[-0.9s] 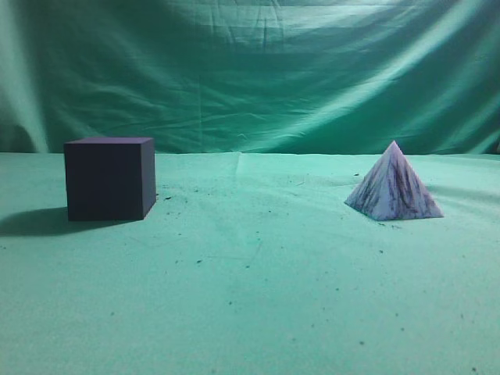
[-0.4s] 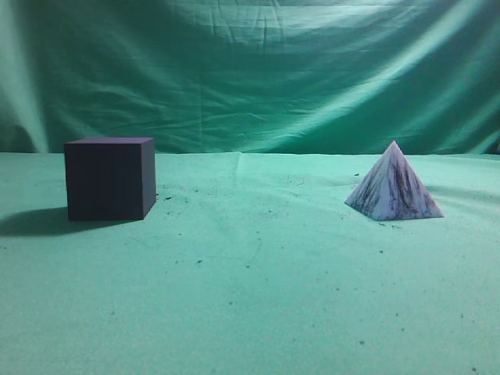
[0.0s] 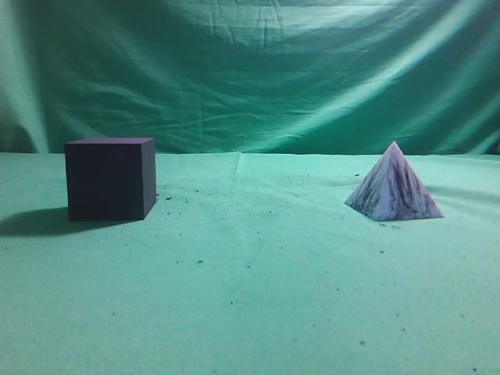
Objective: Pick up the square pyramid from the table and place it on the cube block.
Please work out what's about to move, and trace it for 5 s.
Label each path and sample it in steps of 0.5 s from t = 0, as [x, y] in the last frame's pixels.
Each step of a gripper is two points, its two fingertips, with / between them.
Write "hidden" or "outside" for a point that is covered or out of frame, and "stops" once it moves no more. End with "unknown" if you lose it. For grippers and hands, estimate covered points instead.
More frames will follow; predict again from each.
marbled square pyramid: [394, 187] [394, 187] [394, 187] [394, 187] [394, 187] [394, 187] [393, 187] [381, 117] [270, 24] [178, 52] [116, 109]
black two-finger gripper: outside outside outside outside [354, 118]/[445, 129] [354, 204]/[427, 200] [361, 211]/[421, 199] [352, 136]/[407, 125] outside outside [89, 127]/[145, 114]

